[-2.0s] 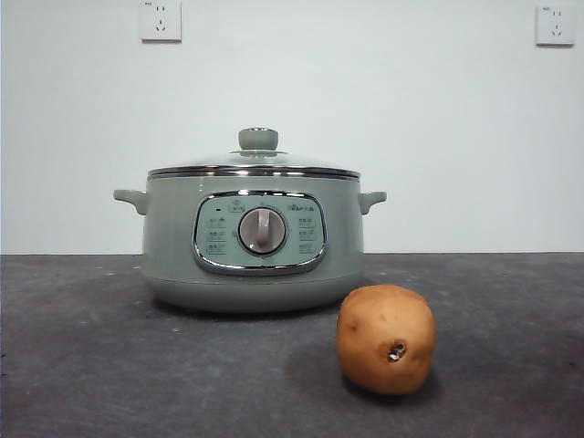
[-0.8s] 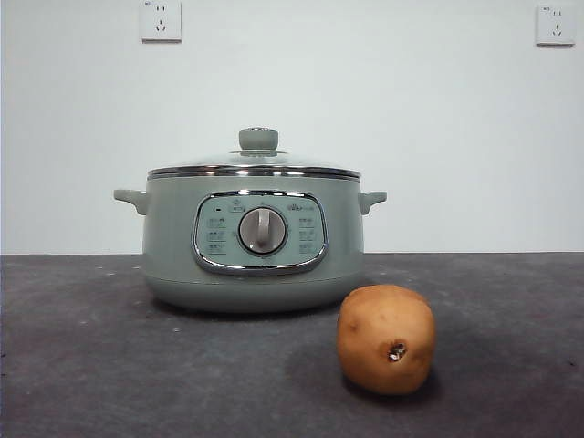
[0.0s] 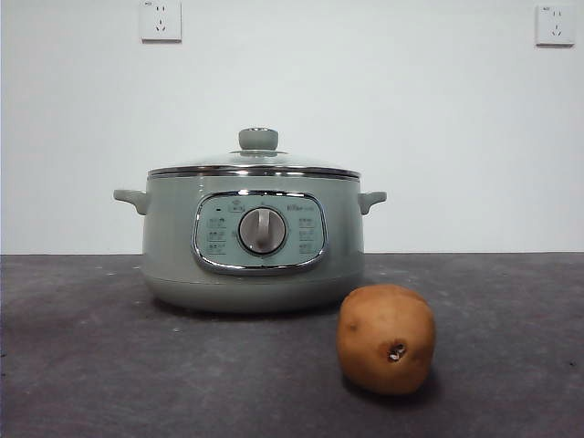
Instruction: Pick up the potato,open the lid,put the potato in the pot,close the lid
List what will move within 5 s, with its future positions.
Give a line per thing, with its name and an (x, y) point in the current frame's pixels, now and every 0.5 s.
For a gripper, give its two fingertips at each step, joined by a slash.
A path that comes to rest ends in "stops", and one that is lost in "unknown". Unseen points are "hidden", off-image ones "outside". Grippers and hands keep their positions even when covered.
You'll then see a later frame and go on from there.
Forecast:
orange-brown potato: (386, 339) (386, 339) (386, 339) (386, 339) (390, 341) (471, 236) (516, 150) (507, 128) (501, 128) stops
left gripper: outside (16, 71)/(23, 63) (17, 84)/(24, 76) (12, 93)/(20, 85) (11, 96)/(19, 88) (85, 102)/(103, 86) (179, 94)/(228, 73) (225, 122)/(283, 105) (232, 142)/(290, 128) (235, 145)/(285, 136) (240, 143)/(276, 141)
right gripper: outside (523, 76)/(552, 106) (385, 176)/(508, 240) (334, 306)/(479, 333) (333, 346)/(448, 346) (414, 244)/(527, 230) (462, 156)/(559, 150) (453, 130)/(548, 129) (446, 129)/(543, 128) stops

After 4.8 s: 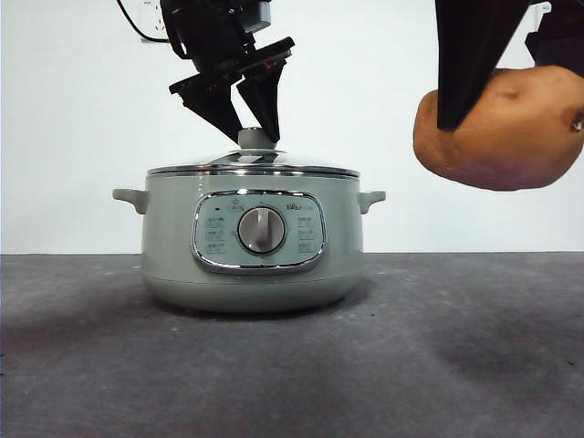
orange-brown potato: (501, 128) (499, 126) (389, 36) (283, 119) hidden hidden hidden hidden hidden hidden hidden
glass lid with green knob: (255, 159) (252, 156) (230, 99) (127, 105) (99, 107) (94, 108) (124, 109) (178, 107) (229, 115) (246, 143) (249, 153)
left gripper: (240, 143)/(276, 141) (240, 141)/(275, 139) (217, 77)/(251, 74) (118, 82)/(152, 84) (88, 84)/(123, 86) (82, 86)/(117, 86) (112, 86)/(148, 86) (164, 81)/(202, 81) (212, 86)/(252, 86) (231, 117)/(272, 118) (236, 133)/(275, 132)
right gripper: (446, 129)/(543, 128) (444, 127)/(541, 126) (336, 30)/(430, 49) (254, 117)/(307, 137) (234, 185)/(286, 199) (216, 180)/(284, 193) (201, 60)/(269, 76) (345, 0)/(400, 14) outside outside outside

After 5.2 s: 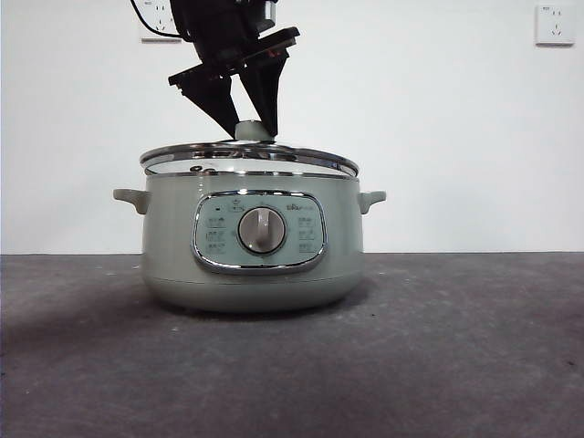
left gripper: (236, 138)/(275, 136) (242, 145)/(279, 143) (237, 151)/(287, 143) outside outside outside outside outside outside outside outside

